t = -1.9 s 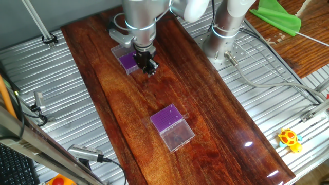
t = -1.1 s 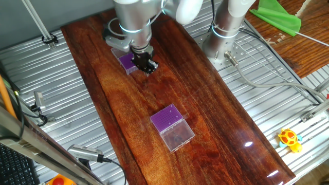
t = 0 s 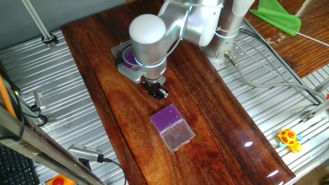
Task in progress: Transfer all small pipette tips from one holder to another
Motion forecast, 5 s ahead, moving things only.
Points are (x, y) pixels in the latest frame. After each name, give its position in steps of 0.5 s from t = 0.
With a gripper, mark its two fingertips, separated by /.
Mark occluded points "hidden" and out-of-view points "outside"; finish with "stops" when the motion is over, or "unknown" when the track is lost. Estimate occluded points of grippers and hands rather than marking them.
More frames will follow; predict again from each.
gripper: (157, 98)/(157, 98) (165, 100)/(162, 99) (172, 102)/(169, 100) (172, 105)/(168, 103) (173, 105)/(169, 104) (173, 106)/(169, 104) (172, 106)/(172, 105) (172, 106)/(171, 105) (173, 107)/(170, 105) (171, 106)/(171, 105) (172, 101)/(172, 100)

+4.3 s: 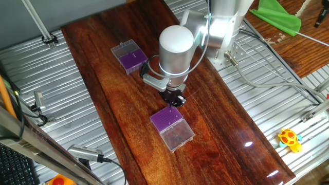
small clear pipette tip: (171, 106) (171, 103) (170, 99) (165, 92) (159, 85) (160, 84) (157, 79) (148, 69) (142, 62) (140, 58) (135, 54)
gripper: (172, 106)/(171, 106) (172, 102)/(171, 102) (169, 96)/(169, 96) (160, 83)/(160, 83) (160, 83)/(159, 83) (160, 82)/(160, 82) (157, 78)/(156, 77) (145, 64)/(145, 64) (144, 61)/(143, 61) (141, 57)/(140, 57) (133, 53)/(133, 53)

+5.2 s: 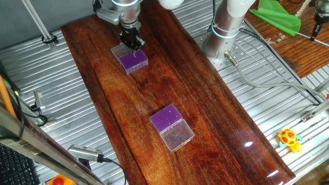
green net with white handle: (280, 20) (280, 20) (280, 19) (280, 17) (280, 16) (280, 14) (280, 11) (279, 12) (278, 13) (277, 14) (275, 15)
gripper: (134, 52)/(133, 52) (134, 54)/(133, 54) (135, 54)/(134, 54) (135, 54)/(135, 54) (135, 55)/(135, 54) (135, 56)/(135, 55) (136, 56)/(135, 56) (139, 59)/(132, 56) (144, 70)/(137, 66) (145, 73)/(142, 72) (143, 72)/(143, 72)

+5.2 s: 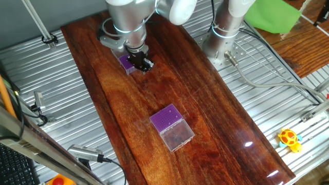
gripper: (144, 73)/(144, 73) (152, 88)/(152, 88) (156, 97)/(156, 97) (156, 98)/(156, 98) (166, 103)/(162, 101) (172, 106)/(168, 104) (172, 109)/(168, 107) (172, 109)/(168, 107) (172, 111)/(168, 109) stops

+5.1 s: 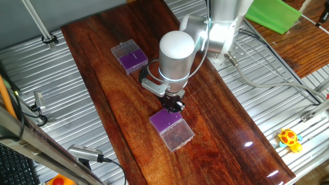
small clear pipette tip: (170, 112) (170, 108) (166, 97) (158, 82) (156, 79) (154, 75) (150, 71) (145, 66) (140, 62) (133, 57) (128, 52)
gripper: (170, 111)/(170, 111) (171, 106)/(171, 106) (164, 93)/(164, 92) (158, 81)/(158, 80) (158, 81)/(158, 81) (157, 79)/(156, 78) (144, 64)/(144, 64) (143, 63)/(143, 63) (140, 61)/(139, 60) (128, 53)/(128, 53) (128, 51)/(127, 51)

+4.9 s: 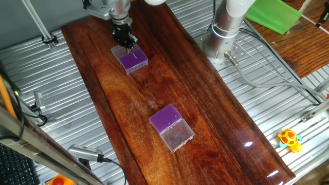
gripper: (128, 51)/(128, 51) (128, 52)/(128, 51) (128, 52)/(128, 52) (129, 53)/(129, 52) (129, 52)/(129, 52) (130, 53)/(129, 53) (130, 54)/(129, 53) (131, 54)/(128, 53) (137, 65)/(134, 64) (141, 73)/(138, 71) (139, 72)/(139, 72)

